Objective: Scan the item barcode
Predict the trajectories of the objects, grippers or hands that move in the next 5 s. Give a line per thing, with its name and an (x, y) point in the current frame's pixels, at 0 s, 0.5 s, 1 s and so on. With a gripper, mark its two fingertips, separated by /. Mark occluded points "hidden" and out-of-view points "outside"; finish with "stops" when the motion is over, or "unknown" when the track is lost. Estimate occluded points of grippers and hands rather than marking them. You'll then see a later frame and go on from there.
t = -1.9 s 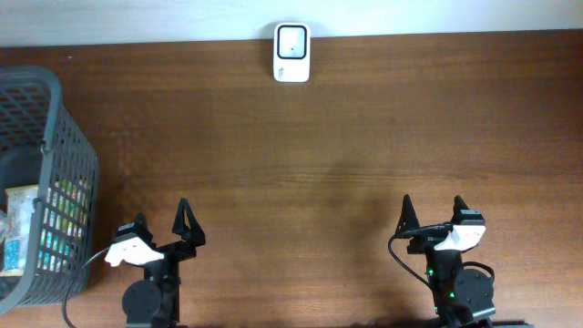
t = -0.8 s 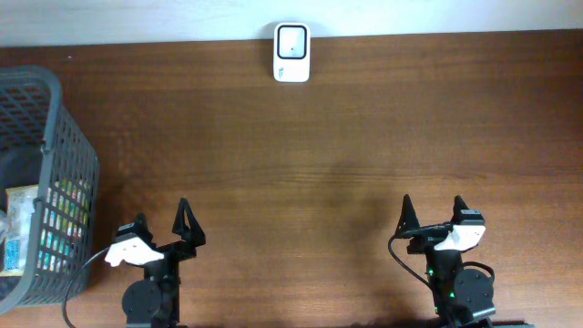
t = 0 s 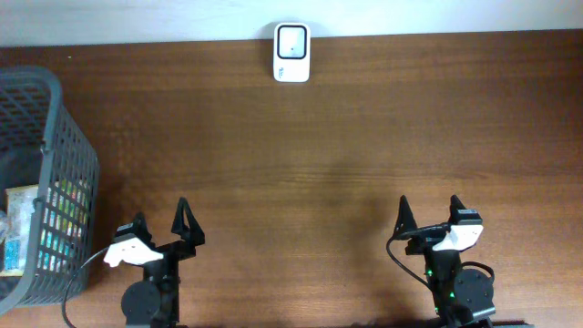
robot's left gripper: (143, 212)/(183, 200) (117, 169)/(172, 158) (91, 75)/(155, 68) (79, 81)/(143, 71) (79, 82)/(144, 72) (80, 81)/(144, 72) (75, 77)/(139, 67) outside/(50, 56) outside/(6, 182) (28, 247)/(45, 219) (45, 252)/(56, 234)
robot's right gripper: (405, 197)/(451, 196) (398, 181)/(447, 177) (385, 195)/(428, 191) (402, 162)/(453, 156) (407, 177)/(457, 176) (392, 213)/(435, 209) (404, 200)/(450, 199) (409, 197)/(456, 196) stops

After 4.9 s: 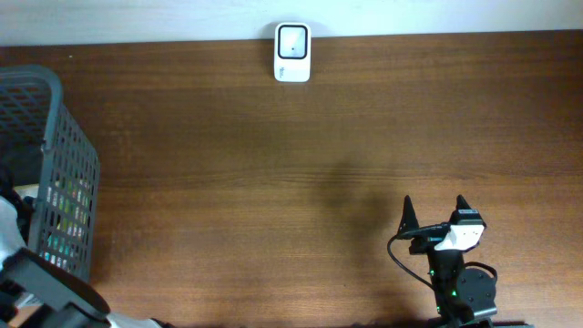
teal tissue pack: hidden (22, 233) (92, 130) (188, 131) (221, 164) (252, 168) stops
robot's left gripper: (42, 250)/(54, 231) (23, 218)/(23, 217) (61, 86)/(61, 86) (213, 107)/(213, 107) (225, 163)/(225, 163) (69, 64)/(124, 38) (5, 195)/(36, 156) (19, 213)/(42, 192) outside/(8, 208) outside/(2, 221) outside/(15, 227)

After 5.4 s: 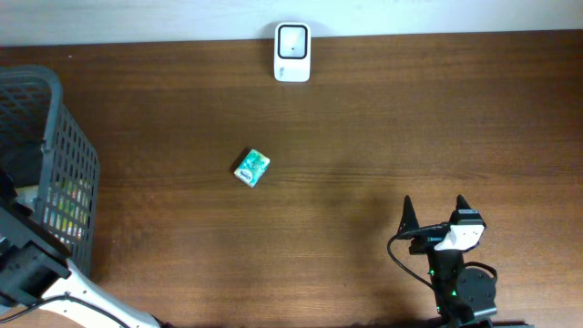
pale yellow snack bag: (29, 231) (29, 231) (29, 231) (29, 231) (29, 231) (29, 231) (29, 231) (29, 231) (29, 231) (28, 225) (29, 167)
robot's left gripper: (7, 250)/(7, 250) outside (222, 100)/(222, 100) (262, 148)/(295, 153) outside/(9, 111) (16, 232)/(33, 196) (5, 227)/(39, 201) (27, 228)/(61, 208) (9, 230)/(44, 208) (37, 220)/(38, 219) outside

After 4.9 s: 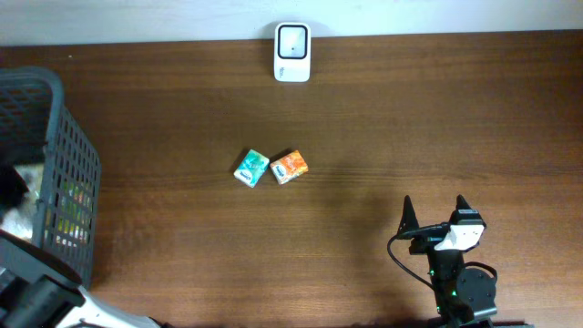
pale yellow snack bag: (25, 206) (56, 71) (264, 125) (331, 162) (335, 165) stops
robot's left gripper: (22, 192)/(22, 192) (48, 43)/(48, 43) (297, 132)/(297, 132) (335, 132)/(356, 144) (221, 65)/(239, 67) outside (25, 200)/(58, 184) (59, 201)/(85, 193) (65, 195)/(65, 195) (58, 183)/(78, 174) (62, 205)/(88, 195)

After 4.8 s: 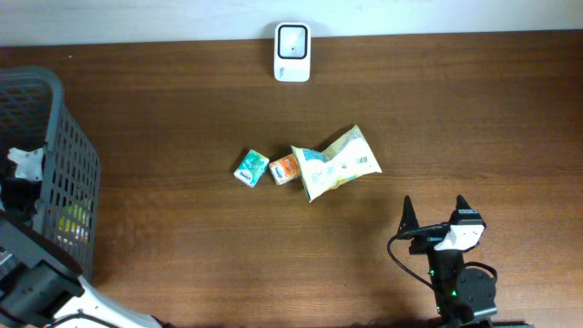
green tea carton: (72, 215) (60, 205) (51, 191) (38, 179) (27, 132) (58, 162) (71, 179) (71, 178) (69, 172) (30, 144) (153, 128)
robot's left gripper: (57, 205)/(90, 193) (58, 196)/(69, 192) (45, 209)/(72, 192) (55, 199)/(55, 199) outside (120, 59)/(133, 59) outside (38, 199)/(66, 166) (72, 177)/(84, 164) (16, 145)/(34, 131) (118, 111)/(143, 108)

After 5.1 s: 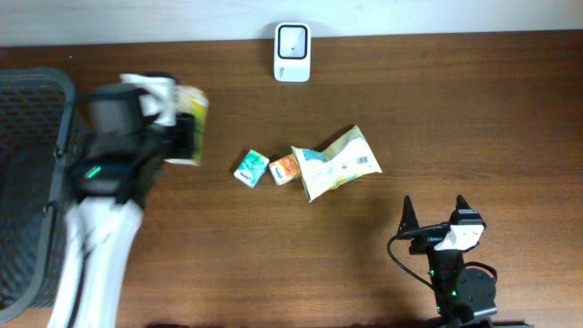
pale yellow snack bag: (335, 165) (335, 165) (335, 165) (335, 165) (335, 165) (335, 165) (335, 165) (344, 154) (351, 151) stops
green tea carton: (187, 126) (212, 159) (223, 174) stops
grey plastic basket: (46, 190) (46, 190) (46, 190) (32, 192) (22, 192) stops
robot's left gripper: (177, 124)/(200, 124) (216, 155)/(243, 157) (126, 154)/(173, 153) (83, 158)/(132, 166) (117, 117)/(163, 123) (96, 100)/(145, 89) stops
robot's right gripper: (409, 197)/(456, 196) (409, 197)/(456, 196) (409, 197)/(456, 196) (409, 197)/(456, 196) (408, 197)/(455, 196) (387, 193)/(433, 184) (303, 185)/(327, 176) (296, 197)/(317, 199) (390, 170)/(411, 182) (358, 150)/(359, 151) (362, 185)/(366, 186)

